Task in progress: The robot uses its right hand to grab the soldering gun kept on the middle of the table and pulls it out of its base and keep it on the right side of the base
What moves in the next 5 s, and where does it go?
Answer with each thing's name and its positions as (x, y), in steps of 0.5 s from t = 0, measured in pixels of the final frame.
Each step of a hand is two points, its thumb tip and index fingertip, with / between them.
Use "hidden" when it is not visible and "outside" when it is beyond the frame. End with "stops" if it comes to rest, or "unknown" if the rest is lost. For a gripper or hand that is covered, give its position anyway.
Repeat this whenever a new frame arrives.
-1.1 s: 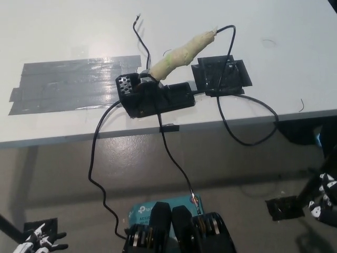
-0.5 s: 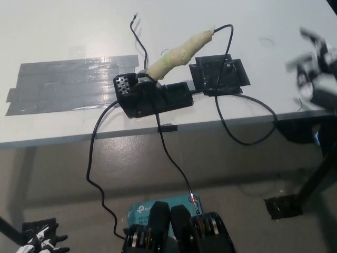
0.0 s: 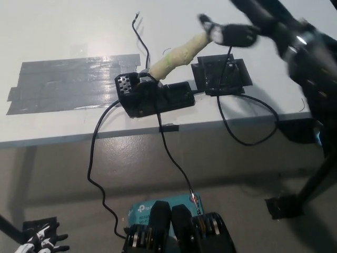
soldering iron with tape-wrapped handle: (179, 56) (179, 56) (180, 56) (184, 58) (187, 60) (189, 62) (220, 28) (234, 4) (250, 38) (236, 81) (244, 89)
left robot hand: (59, 224)/(68, 236) (62, 220)/(72, 233) (66, 215)/(77, 230) (71, 217)/(81, 231) (77, 219)/(86, 232) (78, 220)/(87, 233) (75, 226)/(83, 239) (75, 227)/(83, 240) (75, 227)/(83, 240) (79, 225)/(86, 237) (79, 224)/(86, 236)
right robot hand: (201, 16)/(221, 0) (173, 43)/(171, 21) (184, 90)/(154, 54) (190, 85)/(161, 55) (191, 81)/(163, 51) (193, 81)/(171, 59) (222, 41)/(203, 23) (233, 22)/(219, 2) (244, 52)/(238, 28) (233, 99)/(231, 69) (244, 104)/(233, 65)

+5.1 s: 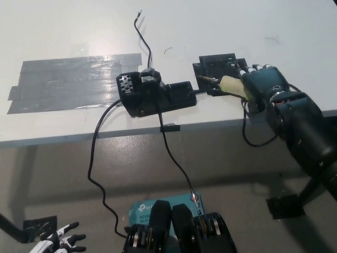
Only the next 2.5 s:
left robot hand: (78, 223)/(86, 236) (77, 225)/(83, 238) (75, 225)/(83, 239) (70, 225)/(80, 239) (59, 225)/(73, 238) (51, 226)/(69, 236)
right robot hand: (246, 105)/(233, 64) (243, 101)/(236, 56) (279, 123)/(284, 71) (318, 169)/(326, 129) (327, 198)/(332, 179) (322, 196)/(333, 171)

